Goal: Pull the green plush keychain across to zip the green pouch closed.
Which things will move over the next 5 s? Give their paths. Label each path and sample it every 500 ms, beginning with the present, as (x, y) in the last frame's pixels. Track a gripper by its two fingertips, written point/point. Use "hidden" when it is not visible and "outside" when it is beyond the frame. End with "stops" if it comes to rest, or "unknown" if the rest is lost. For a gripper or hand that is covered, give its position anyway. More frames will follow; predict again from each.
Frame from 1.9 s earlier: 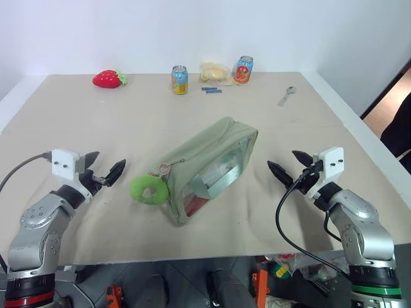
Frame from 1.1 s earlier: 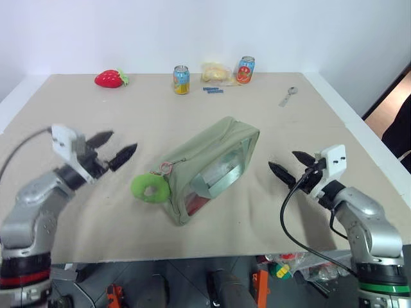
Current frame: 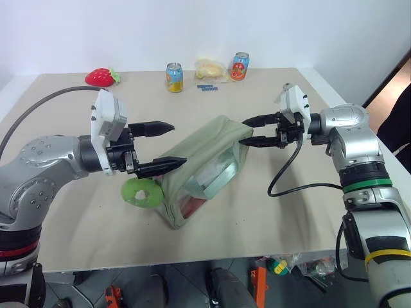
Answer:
green pouch: (199, 170) (196, 170) (220, 132) (203, 132) (202, 147) (202, 150) stops
green plush ring keychain: (143, 193) (131, 180) (171, 101) (136, 112) (143, 133) (142, 136) (141, 135) (142, 134) (155, 131) (172, 129) (189, 126)
left gripper: (175, 128)/(187, 159) (172, 131)/(185, 162) (175, 129)/(187, 159) (173, 130)/(186, 160) (172, 120)/(186, 150) (128, 123)/(147, 141) (124, 128)/(141, 140) (133, 128)/(139, 133) (149, 125)/(152, 129) (166, 123)/(168, 128) (182, 120)/(185, 126)
right gripper: (241, 123)/(239, 142) (246, 133)/(241, 141) (263, 126)/(259, 132) (258, 109)/(252, 116) (253, 130)/(249, 136) (252, 135)/(247, 142) stops

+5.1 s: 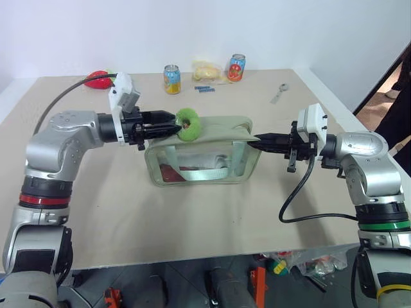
green pouch: (202, 150) (202, 150) (202, 150) (202, 150) (204, 150) (206, 151) (208, 149) (212, 144) stops
green plush ring keychain: (188, 124) (183, 122) (180, 121) (180, 120) (181, 120) (182, 120) (189, 113) (206, 96) (236, 98) (265, 101) (277, 112)
left gripper: (177, 117)/(182, 128) (160, 115)/(171, 136) (157, 131)/(163, 139) (157, 138)/(161, 140) (159, 137)/(163, 140) (162, 136)/(166, 139) (164, 135)/(168, 137) (170, 131)/(173, 133) (170, 130)/(174, 133) (170, 130)/(174, 132) (168, 128)/(173, 132)
right gripper: (252, 136)/(247, 142) (250, 134)/(245, 143) (250, 133)/(244, 147) (240, 129)/(235, 148) (216, 125)/(212, 139) (193, 121)/(189, 130) (191, 111)/(187, 118) (210, 92)/(206, 99) (239, 92)/(235, 99) (268, 93)/(264, 98) (279, 107)/(274, 115)

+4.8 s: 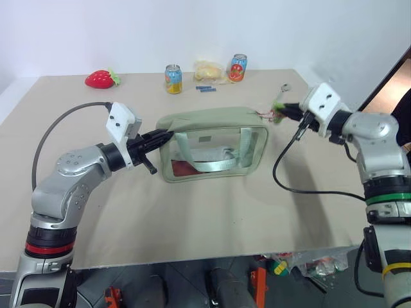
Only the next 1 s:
left gripper: (170, 130)/(174, 133) (164, 124)/(173, 131) (157, 118)/(171, 130)
right gripper: (281, 104)/(277, 110) (278, 112)/(270, 124) (275, 120)/(264, 138)

